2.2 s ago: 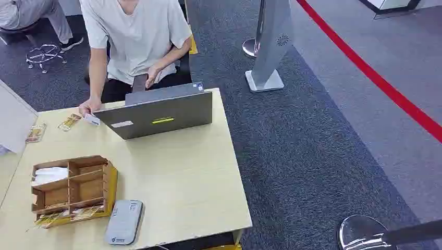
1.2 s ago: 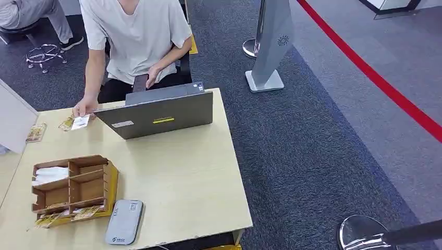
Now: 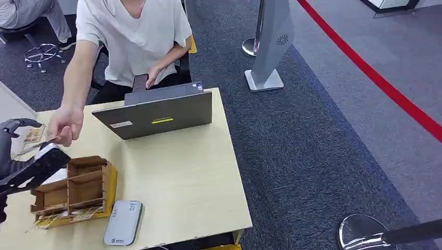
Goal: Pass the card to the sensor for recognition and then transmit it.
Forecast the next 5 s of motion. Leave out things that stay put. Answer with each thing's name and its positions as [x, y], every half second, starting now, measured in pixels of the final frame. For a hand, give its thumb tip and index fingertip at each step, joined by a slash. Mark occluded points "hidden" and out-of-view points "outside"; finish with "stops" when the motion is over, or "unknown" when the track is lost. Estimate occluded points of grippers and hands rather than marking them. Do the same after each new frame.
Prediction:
white card: [38, 146] [22, 121] [44, 139] [97, 189] [105, 206] [105, 212] [105, 214] [98, 198] [86, 169] [74, 139] hidden
dark robot hand: [46, 145]/[41, 125] [23, 124]/[23, 117] [46, 141]/[44, 133] [98, 191]/[97, 184] [108, 208]/[108, 200] [109, 213]/[108, 205] [108, 215]/[107, 208] [87, 196]/[86, 188] [51, 162]/[50, 154] [16, 128]/[14, 121] [20, 167]/[3, 144]
human hand on the left: [51, 138]/[57, 141] [53, 108]/[59, 112] [88, 87]/[91, 90] [95, 102]/[88, 106] [95, 105]/[89, 109] outside outside outside outside [64, 115]/[59, 120] [87, 107]/[82, 113]
human hand on the right: [148, 73]/[146, 88] [146, 73]/[145, 87] [145, 76]/[145, 87] [142, 81]/[145, 87] stops

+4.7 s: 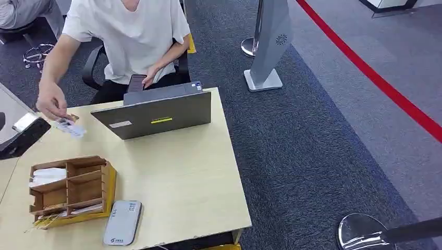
white card: [70, 128] hidden hidden hidden hidden hidden hidden [101, 124] stops
dark smartphone: [137, 84] [136, 85] [145, 87] [148, 88] [145, 91] [129, 82] [129, 84] stops
dark robot hand: [2, 115]/[0, 107] [33, 202]/[5, 169] outside outside outside [32, 248]/[0, 245] [34, 246]/[0, 239] [36, 244]/[0, 232] [40, 241]/[0, 215] [46, 235]/[7, 205] [44, 232]/[23, 213]
human hand on the left: [64, 115]/[59, 120] [103, 102]/[98, 108] outside outside outside [122, 100]/[117, 106] [112, 106]/[107, 114] [103, 113]/[97, 122] stops
human hand on the right: [142, 82]/[144, 88] [142, 82]/[144, 88] [151, 83]/[151, 89] [155, 84]/[154, 90] [153, 86]/[151, 92] [136, 79]/[136, 86] [134, 82]/[136, 88] stops

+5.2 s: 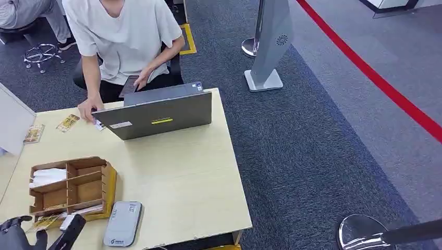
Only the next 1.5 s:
yellow printed card: [46, 222] [46, 223] [43, 212] [32, 160]
dark robot hand: [41, 231]/[31, 218] [36, 230]/[37, 223] [30, 217]/[35, 210] [17, 160]/[26, 153]
human hand on the left: [100, 114]/[94, 123] [96, 113]/[91, 122] [76, 111]/[76, 119] [55, 112]/[65, 131]

